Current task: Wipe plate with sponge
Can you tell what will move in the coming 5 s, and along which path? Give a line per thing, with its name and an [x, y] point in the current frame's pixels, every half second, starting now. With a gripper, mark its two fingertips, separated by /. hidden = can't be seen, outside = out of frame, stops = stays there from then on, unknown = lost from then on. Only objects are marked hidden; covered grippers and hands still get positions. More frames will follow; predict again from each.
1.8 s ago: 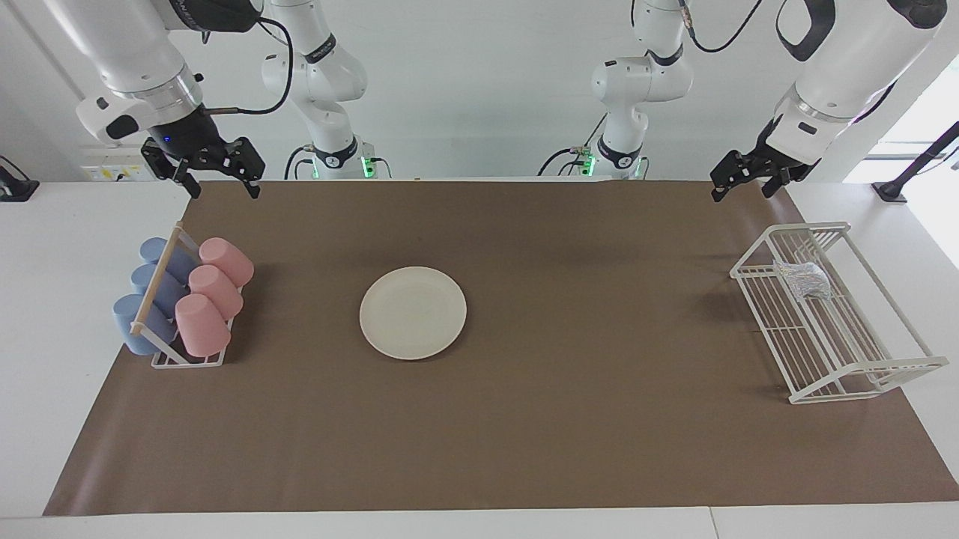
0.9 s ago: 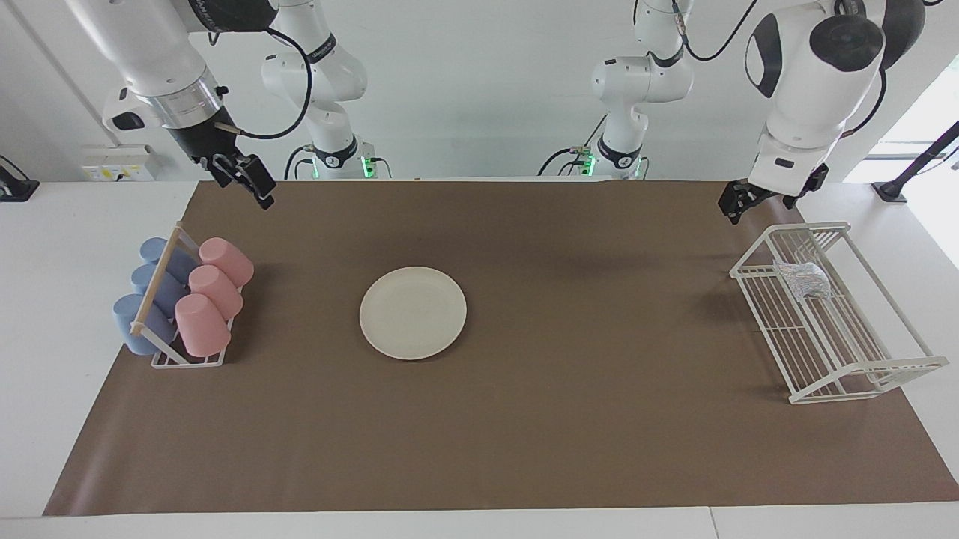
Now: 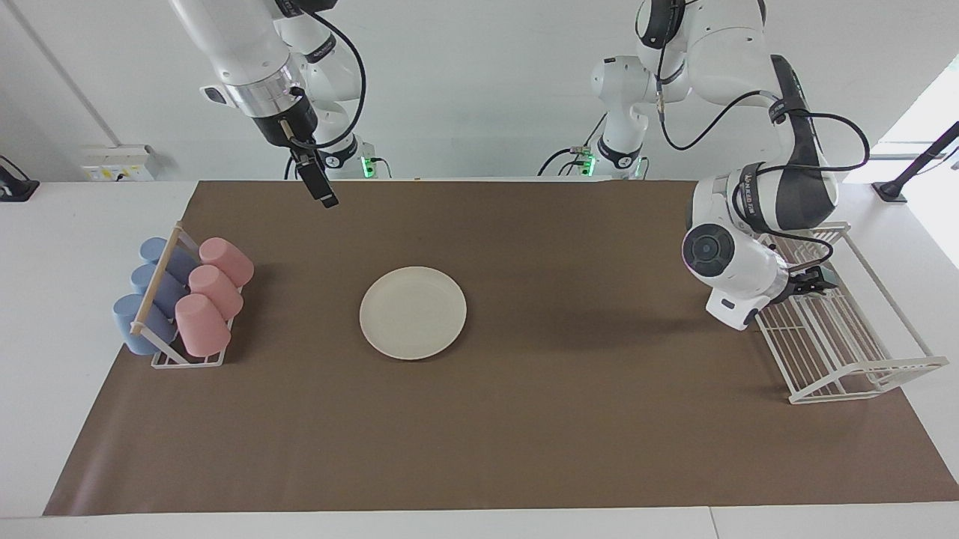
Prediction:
silver mesh sponge: [805, 279] [805, 279] [806, 279] [809, 280] hidden [698, 210] [646, 183] [584, 177] [535, 163] [523, 162] [520, 160]
robot's left gripper: [769, 301]/[823, 289] [775, 299]/[828, 287] [784, 298]/[820, 286] [803, 292]/[806, 291] [765, 270]/[768, 268] [716, 210]/[718, 209] [665, 194]/[666, 194] [604, 184]/[604, 185] [549, 171]/[549, 173] [538, 170]/[537, 172] [533, 168]/[533, 169]
robot's right gripper: [321, 169]/[333, 205] [335, 166]/[341, 204] [357, 162]/[361, 199] [378, 161]/[381, 197] [391, 152]/[394, 189] [423, 160]/[426, 199] [444, 169]/[448, 207] [465, 183]/[470, 222] [465, 180]/[469, 219] [471, 155]/[479, 191] [489, 140]/[499, 173]

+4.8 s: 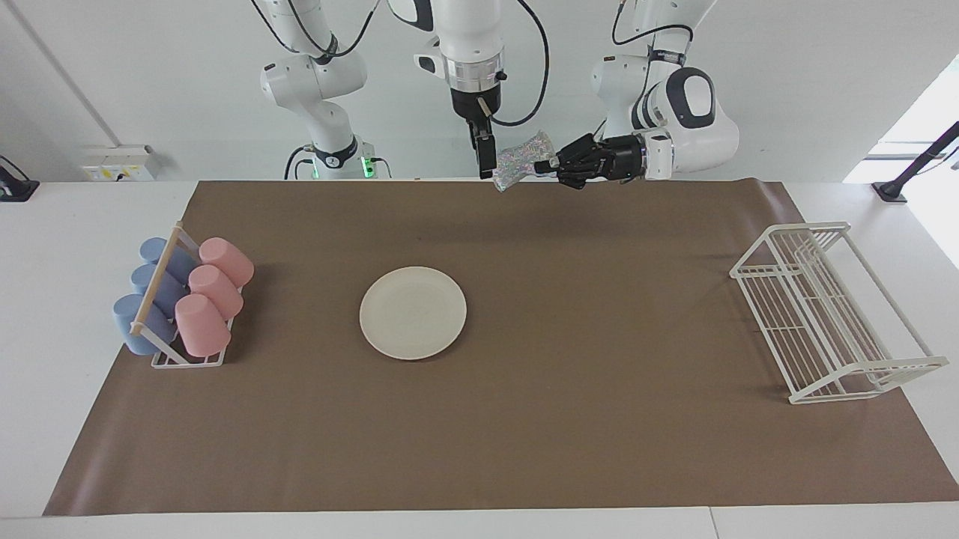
silver mesh sponge: [524, 162] [515, 158] [514, 156] [514, 155] [514, 153] [480, 168] [396, 211] [402, 258] [418, 290] [431, 298] [410, 311]
robot's left gripper: [538, 169]/[537, 171] [531, 166]/[530, 168] [529, 164]/[529, 166] [528, 162]/[527, 164] [527, 159]/[526, 166] [534, 145]/[531, 177] [534, 157]/[539, 185] [560, 174]/[579, 196] [606, 195]/[635, 209] [621, 201]/[652, 211] [621, 202]/[653, 211]
robot's right gripper: [477, 143]/[486, 178] [501, 142]/[513, 173] [504, 147]/[516, 177] [507, 163]/[511, 173] [509, 165]/[511, 169] [476, 180]/[478, 184] [390, 223]/[394, 226] [399, 263]/[404, 265] [418, 301]/[420, 303] [433, 312]/[436, 315] [402, 324]/[405, 327]

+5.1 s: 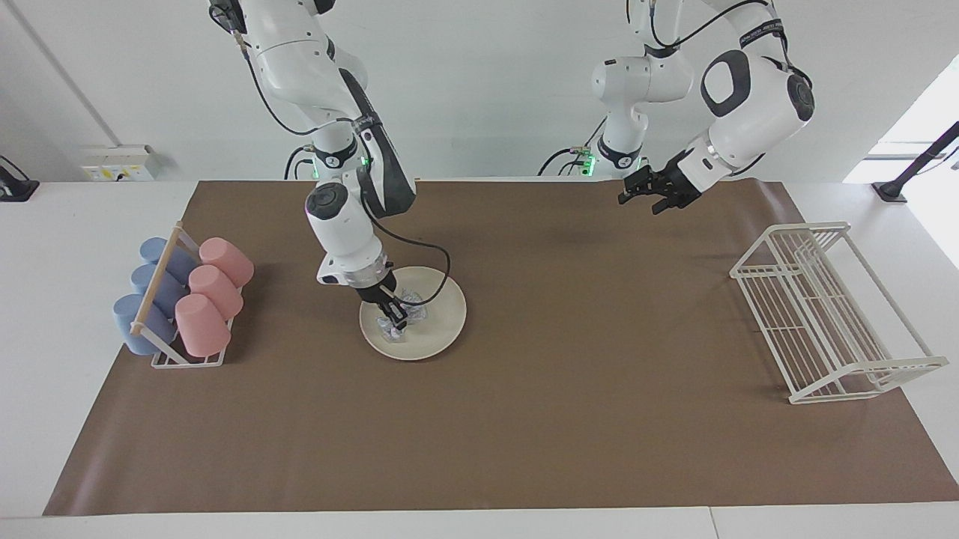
silver mesh sponge: [402, 314] [432, 307] [434, 306] [397, 321] [427, 310] [443, 289] [432, 222] [431, 159] [441, 149] [455, 152] [469, 156]
robot's left gripper: [621, 202]/[653, 211] [621, 202]/[653, 211] [622, 202]/[654, 211] [622, 202]/[654, 211] [623, 205]/[654, 213] [623, 205]/[654, 213] [617, 201]/[640, 212] [598, 179]/[603, 197] [543, 153]/[547, 174] [487, 150]/[496, 166] [476, 145]/[485, 160]
robot's right gripper: [399, 326]/[401, 328] [430, 316]/[432, 319] [432, 316]/[434, 319] [391, 332]/[393, 334] [431, 316]/[434, 319] [439, 305]/[441, 308] [430, 230]/[432, 234] [428, 168]/[430, 171] [436, 160]/[438, 164] [450, 169]/[451, 173] [464, 170]/[465, 173]

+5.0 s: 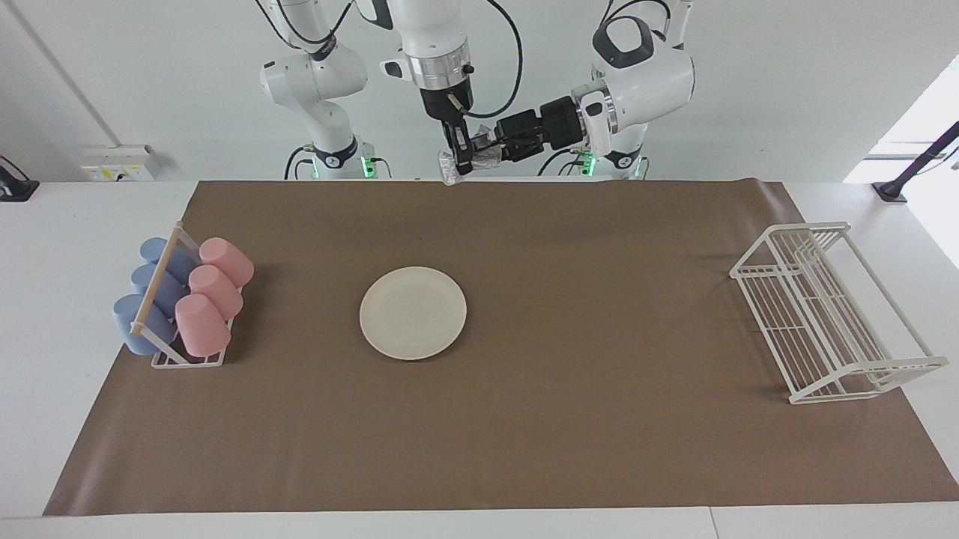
silver mesh sponge: [469, 156] [469, 156] [469, 156] [467, 157] [469, 162] [497, 180] [545, 201] [608, 212] [672, 222] [728, 217] [789, 231]
robot's left gripper: [476, 145]/[485, 159] [480, 151]/[490, 165] [485, 156]/[491, 162] [486, 159]/[487, 159] [488, 160]/[489, 160] [510, 181]/[511, 181] [557, 200]/[559, 200] [612, 213]/[615, 213] [667, 218]/[669, 217] [719, 223]/[721, 222] [779, 240]/[782, 239]
robot's right gripper: [464, 170]/[465, 173] [464, 170]/[465, 173] [463, 170]/[465, 174] [462, 169]/[465, 175] [429, 163]/[451, 191] [329, 199]/[370, 213] [262, 213]/[314, 208] [248, 207]/[304, 199] [238, 203]/[294, 196] [200, 200]/[255, 199] [195, 201]/[250, 199]

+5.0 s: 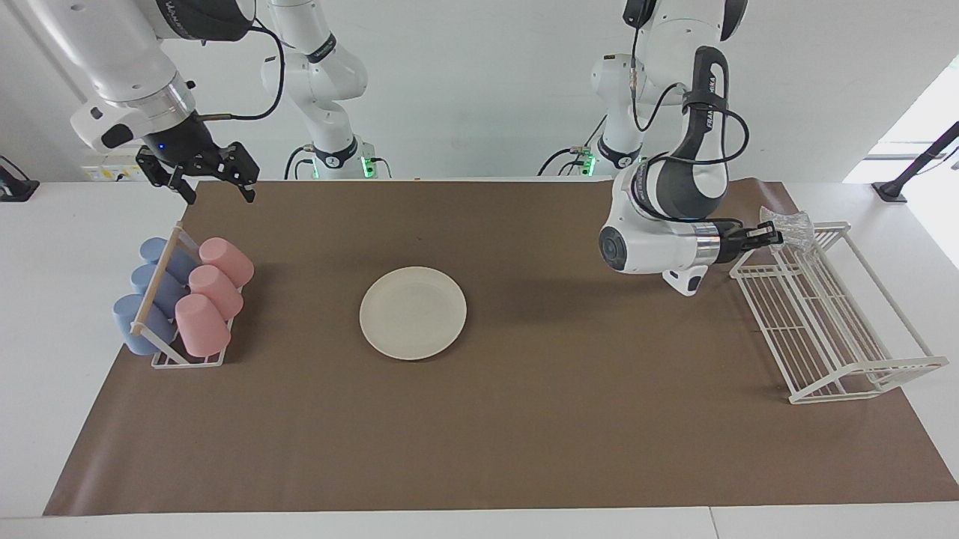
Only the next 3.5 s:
silver mesh sponge: [788, 231] [817, 265] [818, 277] [813, 277] stops
robot's left gripper: [778, 239]/[781, 238] [814, 274]/[817, 272] [807, 281]/[809, 280] [804, 283]/[811, 278] [784, 294]/[823, 267] [770, 297]/[810, 270] [753, 276]/[801, 251] [735, 219]/[781, 206]

